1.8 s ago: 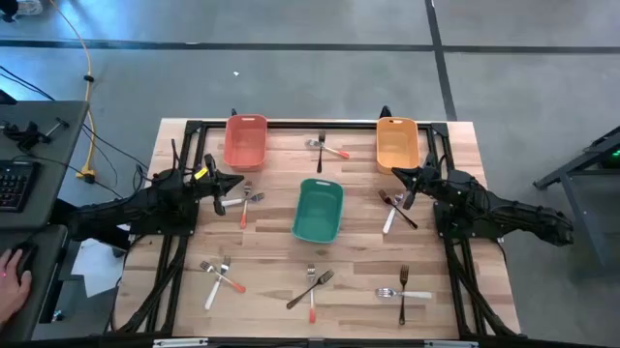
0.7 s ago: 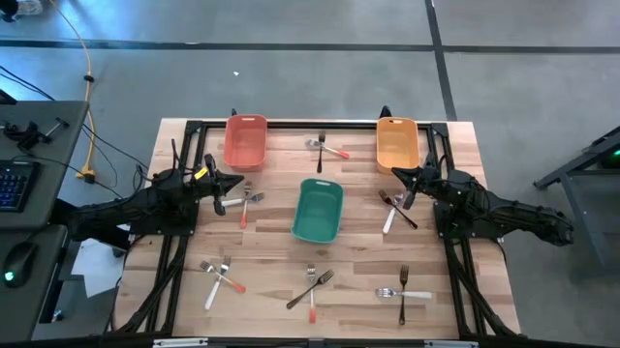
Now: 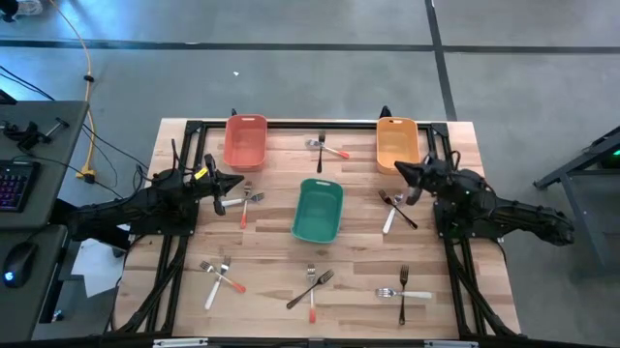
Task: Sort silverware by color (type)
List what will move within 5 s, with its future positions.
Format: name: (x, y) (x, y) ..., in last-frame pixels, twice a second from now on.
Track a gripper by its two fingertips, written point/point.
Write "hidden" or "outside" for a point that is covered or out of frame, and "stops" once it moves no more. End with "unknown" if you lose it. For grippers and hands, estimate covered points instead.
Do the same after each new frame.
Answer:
dark metal fork: (398, 209) (398, 209) (398, 209) (398, 209) (397, 210) (390, 208) (359, 185) (303, 149) (254, 146) (258, 149) (259, 150)
robot's right gripper: (395, 163)/(395, 163) (381, 177)/(381, 177) (383, 197)/(387, 193) (380, 202)/(389, 195) (379, 205)/(387, 198) (377, 203)/(379, 201) (344, 179)/(346, 176) (278, 128)/(280, 127) (243, 117)/(245, 117) (251, 128)/(253, 128) (254, 131)/(258, 130)

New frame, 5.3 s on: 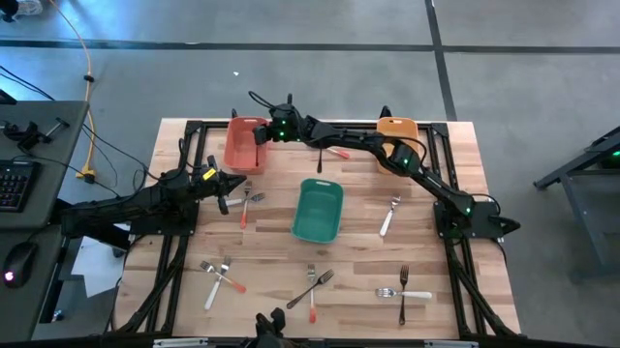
robot's left gripper: (247, 178)/(247, 178) (247, 178)/(247, 178) (247, 181)/(247, 181) (249, 184)/(249, 184) (251, 190)/(251, 192) (249, 193)/(251, 199) (239, 202)/(242, 208) (239, 199)/(242, 205) (242, 200)/(243, 204) (251, 207)/(250, 211) (250, 204)/(247, 208)
robot's right gripper: (254, 130)/(259, 129) (259, 131)/(259, 131) (264, 136)/(264, 136) (313, 147)/(313, 147) (342, 150)/(342, 150) (343, 153)/(343, 153) (342, 157)/(342, 157) stops

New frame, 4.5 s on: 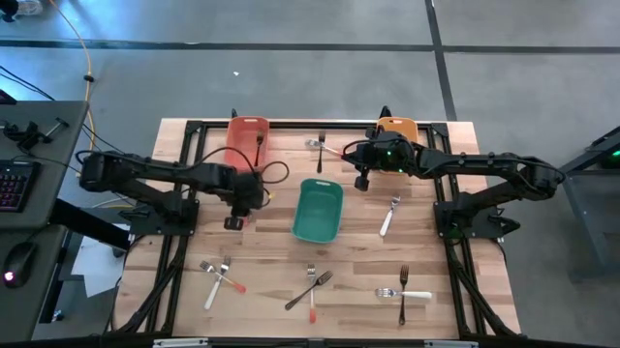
white-handled fork: hidden hidden hidden hidden (298, 198) (318, 206) (317, 212) (317, 217) stops
robot's left gripper: (251, 207)/(250, 211) (250, 204)/(247, 208) (250, 205)/(249, 207) (257, 202)/(257, 202) (308, 190)/(308, 190) (325, 197)/(325, 197) (321, 201)/(322, 203) (313, 197)/(313, 197) (294, 203)/(294, 203) (289, 202)/(289, 202) (289, 213)/(289, 213)
robot's right gripper: (342, 158)/(342, 158) (342, 158)/(342, 158) (342, 158)/(342, 158) (343, 160)/(343, 160) (341, 156)/(341, 156) (341, 155)/(341, 155) (341, 155)/(341, 155) (340, 159)/(340, 159) (343, 193)/(343, 193) (374, 245)/(376, 239) (391, 274)/(393, 264)

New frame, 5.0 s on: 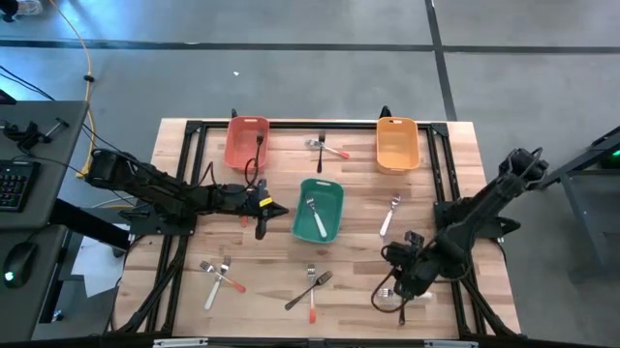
orange-handled fork: (224, 277) (224, 277) (224, 277) (224, 277) (231, 271) (249, 250) (278, 209) (298, 182) (307, 175) (320, 166) (361, 152)
robot's left gripper: (289, 213)/(289, 213) (268, 251)/(268, 251) (236, 276)/(233, 284) (230, 274)/(227, 282) (225, 275)/(225, 276) (262, 259)/(262, 259) (294, 200)/(294, 200) (301, 178)/(301, 178) (313, 169)/(313, 169) (312, 155)/(312, 161) (296, 155)/(296, 160)
robot's right gripper: (391, 274)/(393, 264) (376, 279)/(377, 276) (361, 264)/(361, 262) (354, 250)/(354, 248) (354, 250)/(354, 248) (346, 248)/(346, 246) (317, 213)/(318, 205) (308, 189)/(310, 177) (308, 179)/(310, 169) (316, 158)/(316, 158) (374, 130)/(374, 130)

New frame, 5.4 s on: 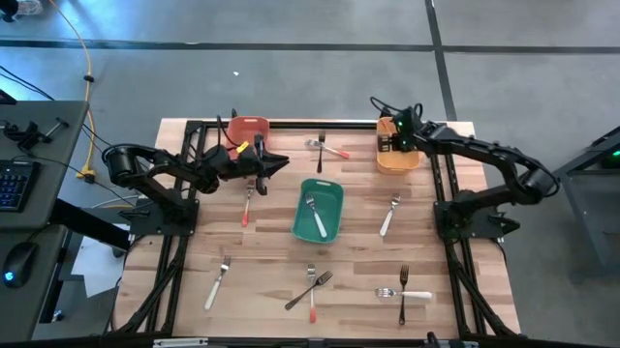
white-handled fork: (404, 294) (404, 294) (404, 294) (404, 294) (404, 294) (404, 294) hidden hidden (341, 229) (323, 210) (321, 212)
robot's right gripper: (393, 142)/(393, 142) (392, 151)/(393, 151) (385, 154)/(392, 153) (389, 205)/(397, 205) (390, 255)/(397, 251) (405, 299)/(409, 291) (409, 298)/(411, 291) (410, 295)/(410, 293) (356, 248)/(356, 248) (320, 211)/(320, 211) (318, 211)/(321, 209)

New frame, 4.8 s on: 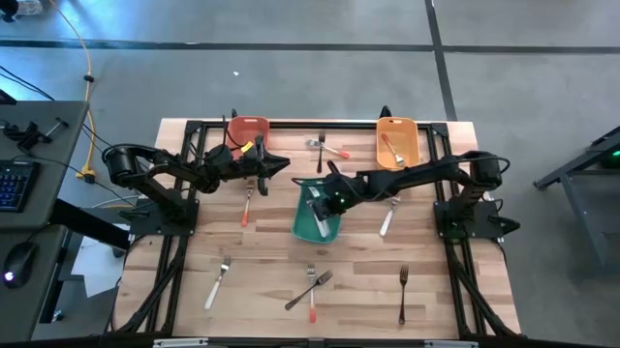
dark metal fork: (310, 289) (310, 289) (310, 289) (310, 289) (310, 289) (310, 289) (302, 272) (283, 229) (261, 172) (252, 145) (251, 147)
orange-handled fork: (312, 294) (312, 294) (312, 294) (312, 294) (312, 294) (312, 294) (307, 296) (294, 301) (289, 304) stops
robot's left gripper: (291, 160)/(291, 162) (291, 163)/(291, 164) (302, 193)/(302, 193) (297, 245)/(297, 245) (306, 281)/(308, 287) (306, 286)/(309, 294) (301, 292)/(301, 293) (287, 247)/(287, 247) (256, 160)/(256, 160) (251, 140)/(251, 140) (254, 140)/(256, 141)
robot's right gripper: (320, 212)/(321, 212) (322, 204)/(322, 203) (343, 179)/(343, 179) (353, 163)/(353, 163) (351, 169)/(351, 169) (349, 178)/(349, 178) (349, 182)/(349, 182) (349, 182)/(349, 182) (351, 179)/(351, 179) (353, 170)/(353, 170) (354, 157)/(354, 157)

